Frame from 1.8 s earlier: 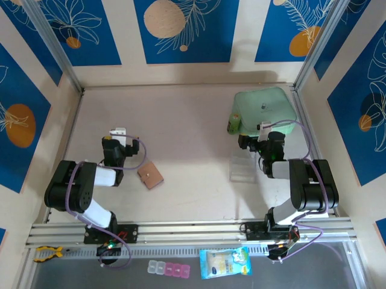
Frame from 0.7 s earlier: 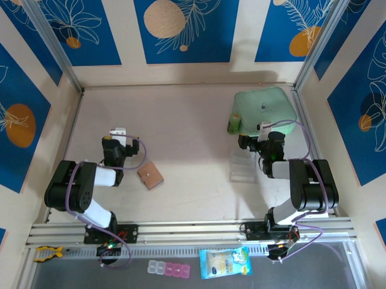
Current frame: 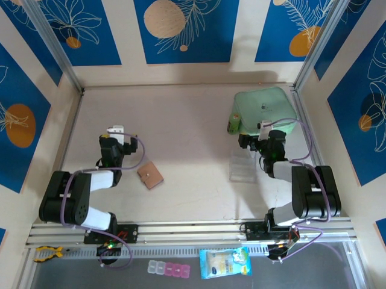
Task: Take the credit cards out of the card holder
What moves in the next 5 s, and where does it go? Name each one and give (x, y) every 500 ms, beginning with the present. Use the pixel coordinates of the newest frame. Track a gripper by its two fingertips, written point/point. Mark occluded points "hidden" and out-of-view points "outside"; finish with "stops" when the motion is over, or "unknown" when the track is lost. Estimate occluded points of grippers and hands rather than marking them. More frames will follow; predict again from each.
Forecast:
clear acrylic card stand: (243, 167) (243, 167) (243, 167) (243, 167) (234, 162) (218, 153) (203, 144) (195, 140) stops
robot's left gripper: (107, 135)/(129, 133) (103, 128)/(125, 124) (109, 133)/(131, 131) (111, 140)/(133, 139) (111, 140)/(133, 139) (111, 140)/(133, 139) (110, 140)/(132, 139) (110, 141)/(132, 140) (109, 142)/(131, 141) (112, 143)/(134, 142) (140, 149)/(160, 148)
robot's right gripper: (250, 130)/(270, 132) (251, 129)/(270, 132) (257, 150)/(267, 153) (261, 153)/(266, 154) (262, 153)/(264, 153) (253, 145)/(253, 145) (216, 127)/(216, 127) (212, 124)/(212, 124) (211, 124)/(214, 124) (208, 123)/(214, 123) (204, 135)/(218, 136)

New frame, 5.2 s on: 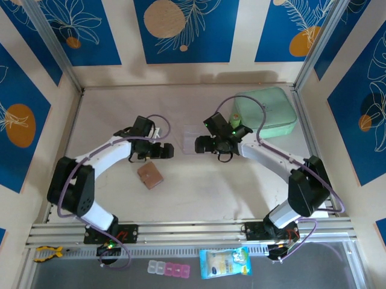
brown leather card holder: (150, 175) (152, 176) (157, 184) (161, 186) (171, 180) (182, 172) (188, 171) stops
robot's left gripper: (151, 153)/(170, 152) (154, 160)/(173, 159) (149, 176)/(169, 177) (153, 183)/(173, 186) (160, 180)/(177, 182) (175, 171)/(191, 171) (180, 172)/(198, 171) (178, 171)/(195, 169) (166, 171)/(181, 167) (164, 175)/(174, 170) (169, 173)/(176, 170)
robot's right gripper: (206, 140)/(224, 141) (213, 143)/(231, 144) (215, 144)/(234, 146) (215, 147)/(233, 149) (221, 146)/(239, 149) (232, 144)/(249, 149) (232, 146)/(249, 151) (222, 150)/(237, 154) (201, 157)/(211, 158) (192, 163)/(200, 162) (193, 162)/(199, 161)

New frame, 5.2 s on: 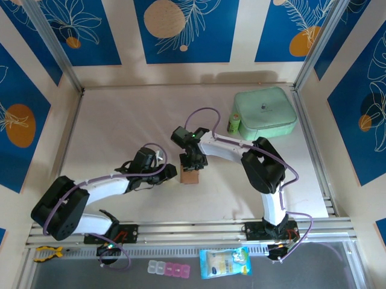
robot's left gripper: (170, 173)/(176, 170) (173, 175)/(178, 172) (177, 174)/(182, 171) (180, 173)/(184, 171) (180, 173)/(184, 171) (180, 172)/(184, 169) (181, 171)/(185, 168) (180, 171)/(185, 168) (176, 168)/(183, 164) (170, 165)/(177, 161) (170, 170)/(174, 168)
robot's right gripper: (192, 162)/(198, 161) (193, 164)/(197, 163) (195, 163)/(195, 163) (194, 163)/(196, 163) (193, 165)/(203, 163) (201, 163)/(208, 162) (204, 165)/(208, 165) (205, 165)/(206, 165) (209, 160)/(210, 160) (195, 155)/(196, 155) (195, 157)/(196, 156)

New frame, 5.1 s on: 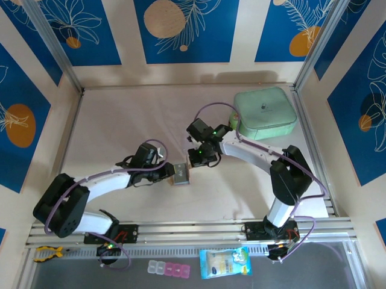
brown leather card holder: (182, 173) (189, 174) (193, 175) stops
black credit card: (180, 173) (183, 174) (187, 174) stops
robot's left gripper: (170, 171)/(174, 169) (172, 172)/(174, 172) (173, 176)/(175, 175) (175, 175)/(177, 174) (175, 173)/(177, 173) (177, 171)/(178, 170) (177, 174)/(179, 173) (177, 175)/(178, 174) (177, 175)/(178, 175) (175, 171)/(177, 170) (182, 169)/(184, 168)
robot's right gripper: (199, 157)/(200, 157) (213, 165)/(214, 165) (219, 166)/(219, 166) (219, 168)/(223, 168) (221, 167)/(229, 167) (204, 157)/(213, 156) (197, 166)/(212, 164) (207, 168)/(225, 166) (208, 171)/(226, 168) (206, 169)/(223, 167) (200, 162)/(213, 162)

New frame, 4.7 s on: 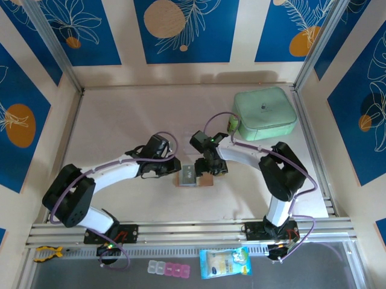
robot's right gripper: (206, 167)/(223, 165) (196, 163)/(204, 163) (193, 166)/(198, 166) (195, 168)/(199, 168) (198, 167)/(202, 167) (201, 166)/(205, 167) (200, 166)/(204, 167) (198, 168)/(201, 169) (195, 169)/(196, 170) (195, 169)/(196, 169) (204, 169)/(204, 169)

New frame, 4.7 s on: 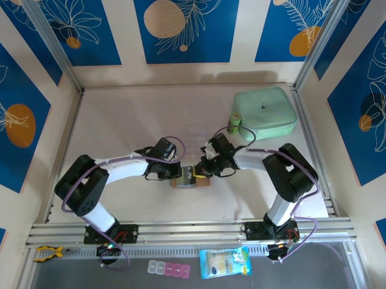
black credit card: (189, 175) (191, 175) (193, 176) (195, 176) (196, 171) (196, 161) (196, 150) (197, 139) (197, 143) (196, 147) (196, 149)
robot's left gripper: (180, 173)/(180, 173) (179, 174)/(181, 173) (179, 174)/(180, 174) (178, 174)/(180, 174) (178, 173)/(179, 173) (175, 168)/(179, 168) (166, 165)/(170, 164) (161, 167)/(165, 165) stops
robot's right gripper: (198, 169)/(198, 169) (205, 169)/(206, 169) (202, 168)/(202, 169) (202, 168)/(202, 168) (203, 165)/(203, 165) (204, 153)/(204, 153) (205, 145)/(205, 145) (205, 133)/(205, 133) (205, 138)/(205, 138) (204, 144)/(204, 144) (203, 140)/(204, 137)

